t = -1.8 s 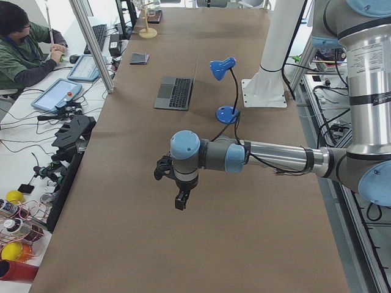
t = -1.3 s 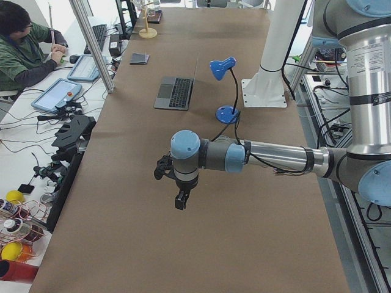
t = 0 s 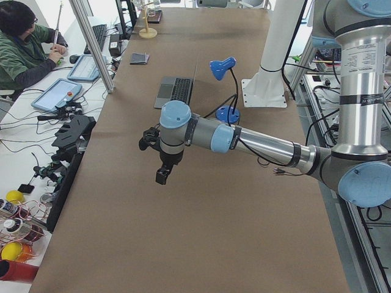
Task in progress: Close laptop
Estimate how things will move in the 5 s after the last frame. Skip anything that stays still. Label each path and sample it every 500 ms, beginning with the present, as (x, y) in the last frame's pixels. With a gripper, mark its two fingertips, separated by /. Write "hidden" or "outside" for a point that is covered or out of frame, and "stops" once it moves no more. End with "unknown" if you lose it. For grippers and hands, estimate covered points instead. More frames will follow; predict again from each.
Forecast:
robot's left gripper: (162, 182)/(174, 164) (143, 169)/(158, 153) (147, 156)/(162, 141) (161, 144)/(173, 128) (179, 129)/(186, 113) (189, 121)/(196, 106) (199, 107)/(199, 106) (204, 99)/(204, 99) (203, 93)/(203, 93) (202, 90)/(202, 90) (202, 88)/(202, 88)
robot's right gripper: (201, 5)/outside (200, 4)/outside (201, 7)/(198, 5) (200, 14)/(199, 13) (202, 28)/(202, 27) (212, 39)/(211, 39) (218, 50)/(218, 50) (216, 58)/(216, 58) (213, 59)/(213, 59) (208, 58)/(208, 58) (203, 58)/(203, 58)

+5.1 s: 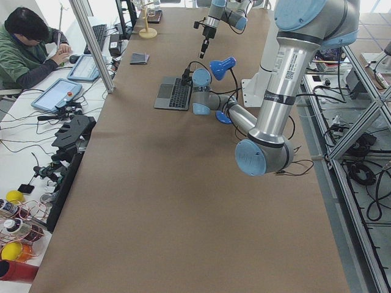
robot's left gripper: (202, 87)/(202, 87) (198, 86)/(198, 86) (188, 84)/(188, 84) (179, 84)/(179, 84) (170, 85)/(170, 85) (162, 90)/(162, 90) (158, 96)/(158, 96) (160, 101)/(160, 101) (159, 89)/(159, 88) (156, 87)/(158, 79) (141, 115)/(150, 100)
robot's right gripper: (202, 59)/(202, 59) (198, 57)/(198, 57) (194, 56)/(194, 56) (189, 58)/(189, 58) (183, 58)/(183, 58) (173, 62)/(173, 62) (169, 68)/(169, 68) (170, 73)/(170, 73) (169, 66)/(169, 66) (172, 45)/(173, 44) (182, 23)/(183, 18)

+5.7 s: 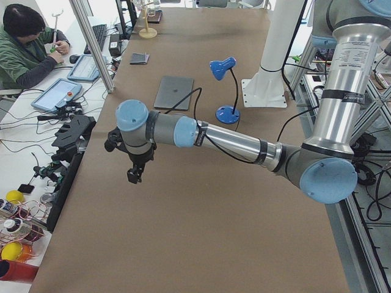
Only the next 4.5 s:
robot's left gripper: (140, 181)/(151, 161) (171, 219)/(178, 196) (177, 227)/(184, 204) (176, 223)/(183, 200) (175, 222)/(183, 199) stops
robot's right gripper: (199, 5)/outside (208, 7)/(207, 1) stops

